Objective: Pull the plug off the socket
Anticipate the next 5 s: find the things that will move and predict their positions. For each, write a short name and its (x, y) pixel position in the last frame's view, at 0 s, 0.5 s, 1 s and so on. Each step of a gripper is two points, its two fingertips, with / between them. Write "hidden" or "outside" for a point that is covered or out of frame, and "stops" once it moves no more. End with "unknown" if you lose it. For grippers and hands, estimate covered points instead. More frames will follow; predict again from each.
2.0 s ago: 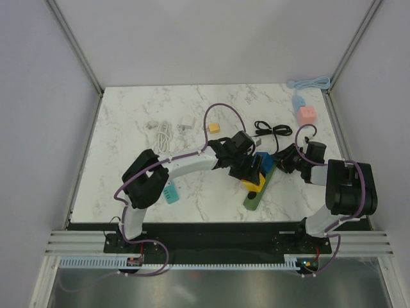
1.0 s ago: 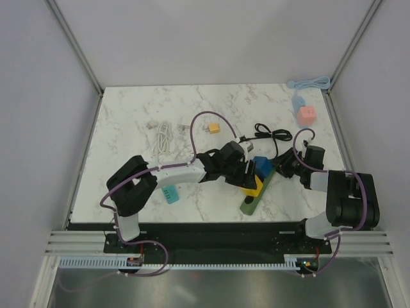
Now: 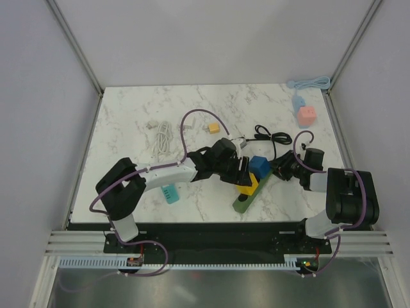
yellow cube adapter: (247, 184) (245, 183) (246, 173) (218, 155) (201, 135) (199, 133) (200, 126) hidden (200, 126) stops
robot's left gripper: (239, 180)/(251, 183) (237, 180)/(248, 182) (237, 170)/(250, 175) (202, 149)/(215, 149) (196, 137)/(205, 132) (193, 137)/(202, 131) (178, 128)/(193, 121) (216, 143)/(233, 147) (247, 160)/(263, 167) (254, 162)/(269, 168) (256, 164)/(268, 167)

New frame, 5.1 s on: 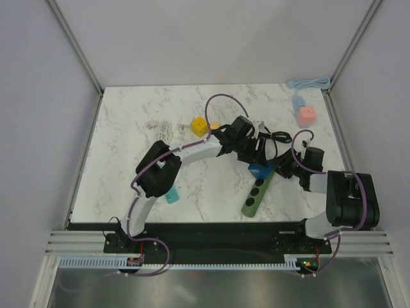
dark blue cube adapter: (259, 168) (258, 170) (255, 170) (247, 165) (230, 153) hidden hidden (186, 133) hidden hidden (186, 133)
robot's left gripper: (256, 164)/(267, 167) (252, 166)/(263, 168) (251, 165)/(263, 168) (242, 162)/(252, 161) (225, 151)/(238, 153) (188, 128)/(201, 133) (184, 128)/(192, 137) (182, 127)/(194, 139) (185, 122)/(203, 132) (188, 143)/(208, 150) (191, 163)/(209, 169)
robot's right gripper: (267, 162)/(270, 166) (265, 164)/(268, 167) (265, 164)/(268, 168) (266, 164)/(270, 167) (266, 164)/(270, 167) (266, 164)/(270, 167) (266, 164)/(270, 167) (266, 164)/(270, 167) (266, 164)/(270, 167) (268, 170)/(271, 174) (275, 166)/(276, 170)

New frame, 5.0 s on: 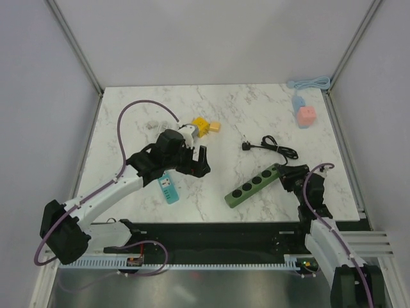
green power strip: (254, 185) (218, 197) (195, 188) (191, 189) stops
pink cube adapter: (307, 116) (307, 116) (307, 116) (307, 116) (307, 116) (307, 116) (307, 116) (307, 116) (307, 116) (303, 121) (290, 146)
light blue power strip: (300, 112) (300, 112) (300, 112) (300, 112) (300, 112) hidden (300, 112) (300, 112) (301, 112) (299, 117) (288, 141)
robot's left gripper: (191, 163)/(209, 169) (187, 161)/(205, 169) (182, 165)/(200, 172) (182, 167)/(201, 174) (185, 167)/(203, 174) (188, 167)/(205, 175) (192, 169)/(208, 177) (192, 170)/(208, 178) (193, 170)/(209, 178) (195, 172)/(210, 180) (198, 174)/(213, 181)
robot's right gripper: (275, 166)/(276, 170) (232, 170)/(235, 173) (198, 155)/(201, 157) (194, 157)/(207, 161) (229, 148)/(248, 152) (289, 106)/(310, 111) (295, 108)/(315, 108) (297, 111)/(317, 110) (298, 111)/(317, 112) (300, 113)/(315, 114) (279, 134)/(293, 137)

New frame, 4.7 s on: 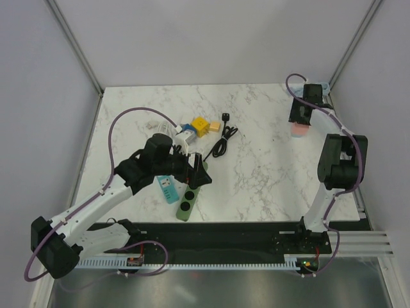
pink cube adapter: (300, 125) (283, 158) (268, 178) (266, 178) (267, 177) (268, 177) (268, 177) (266, 178) (264, 177) (261, 177) (257, 178)
light blue power strip: (298, 121) (282, 152) (267, 171) (266, 171) (266, 170) (266, 169) (266, 169) (266, 170) (266, 170) (264, 170) (262, 171)
robot's left gripper: (196, 173)/(211, 180) (201, 174)/(215, 181) (204, 173)/(218, 179) (205, 174)/(218, 180) (219, 177)/(234, 185) (245, 175)/(264, 185) (258, 171)/(279, 180) (258, 171)/(279, 180) (260, 173)/(275, 180) (253, 172)/(267, 179) (250, 173)/(264, 179)
robot's right gripper: (294, 120)/(309, 123) (272, 153)/(287, 155) (260, 173)/(275, 176) (253, 172)/(274, 175) (269, 153)/(290, 159) (277, 155)/(298, 164) (292, 158)/(311, 170) (290, 158)/(308, 171) (278, 159)/(296, 170) (274, 156)/(290, 166) (267, 156)/(279, 165)

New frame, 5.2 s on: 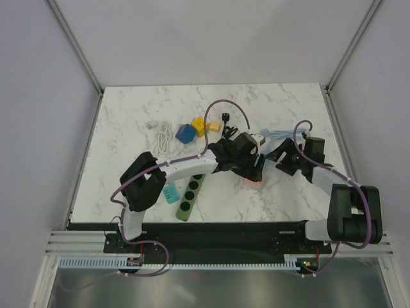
pink cube adapter: (256, 178) (254, 180) (254, 181) (253, 183) (250, 182) (250, 181) (246, 173) (221, 164) (190, 154) (179, 148) (183, 148)
small light blue plug: (263, 160) (262, 162) (261, 163) (260, 166) (258, 166) stops
robot's left gripper: (247, 174)/(261, 180) (247, 176)/(260, 182) (248, 176)/(261, 181) (245, 179)/(258, 184) (243, 179)/(254, 180) (242, 177)/(254, 181) (238, 171)/(249, 171) (207, 150)/(221, 152) (173, 144)/(187, 148) (173, 145)/(185, 150) (173, 143)/(190, 149)
robot's right gripper: (266, 156)/(276, 165) (263, 159)/(270, 166) (263, 161)/(267, 165) stops

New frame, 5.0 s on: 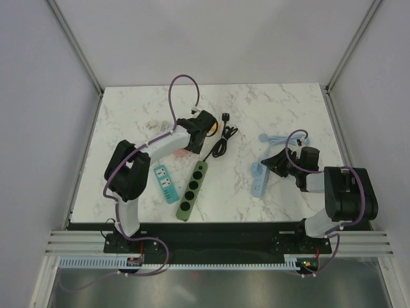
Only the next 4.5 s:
small light blue plug: (258, 168) (258, 168) (258, 168) (258, 168) (257, 168) (256, 170) (255, 170) (252, 171) (252, 171) (239, 166)
robot's left gripper: (173, 143)/(190, 149) (180, 140)/(200, 146) (215, 149)/(229, 153) (246, 167)/(262, 170) (250, 167)/(261, 168) (254, 168)/(260, 169) (251, 170)/(256, 170) (248, 170)/(254, 171) (248, 169)/(254, 171) (238, 166)/(243, 167)

